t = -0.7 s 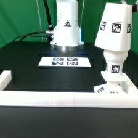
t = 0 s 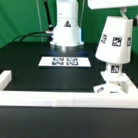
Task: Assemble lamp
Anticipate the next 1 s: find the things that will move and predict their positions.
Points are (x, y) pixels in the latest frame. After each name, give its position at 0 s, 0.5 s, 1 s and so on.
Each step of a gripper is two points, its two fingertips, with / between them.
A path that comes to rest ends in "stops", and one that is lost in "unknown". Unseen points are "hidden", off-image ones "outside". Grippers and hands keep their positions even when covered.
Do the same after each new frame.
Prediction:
white lamp shade: (116, 41) (114, 61) (114, 61)
gripper: (130, 26)/(132, 26) (125, 28)/(136, 27) (114, 26)/outside

